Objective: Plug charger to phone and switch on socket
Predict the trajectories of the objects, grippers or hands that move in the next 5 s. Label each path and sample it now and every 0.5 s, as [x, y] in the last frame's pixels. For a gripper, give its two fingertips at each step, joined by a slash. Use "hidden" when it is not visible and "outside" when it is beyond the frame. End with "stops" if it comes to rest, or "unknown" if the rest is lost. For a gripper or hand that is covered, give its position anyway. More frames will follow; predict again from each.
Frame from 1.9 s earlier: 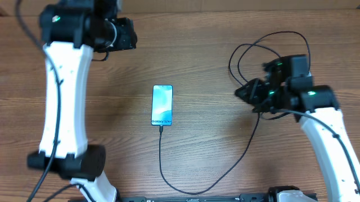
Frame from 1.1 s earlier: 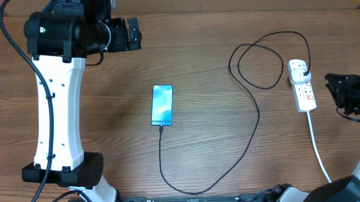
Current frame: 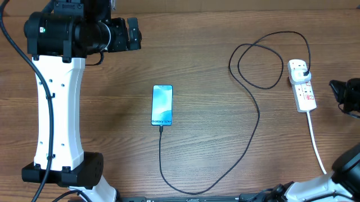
robot's right gripper: [332, 82]/[332, 82] [323, 85]/[323, 85] [312, 82]/[312, 82] [309, 82]/[309, 82] [309, 82]/[309, 82] [308, 84]/[308, 84] [301, 86]/[301, 86] [328, 84]/[328, 84] [293, 85]/[294, 86] [267, 94]/[286, 104] [260, 91]/[282, 95]

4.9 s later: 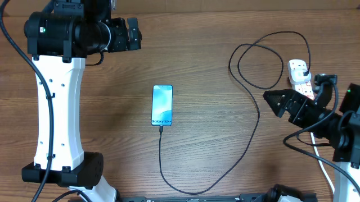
robot's right gripper: [265, 95]/[284, 104] [251, 88]/[280, 80] [254, 102]/[284, 94] [256, 107]/[285, 103] [252, 112]/[280, 108] stops

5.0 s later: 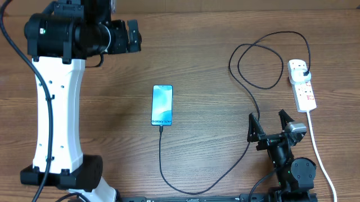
robot's left gripper: [107, 44]/[140, 40] [97, 85]/[131, 81] [88, 97]/[123, 93] [91, 95]/[124, 92] [96, 102]/[127, 102] [98, 111]/[130, 114] [103, 116]/[133, 121] stops

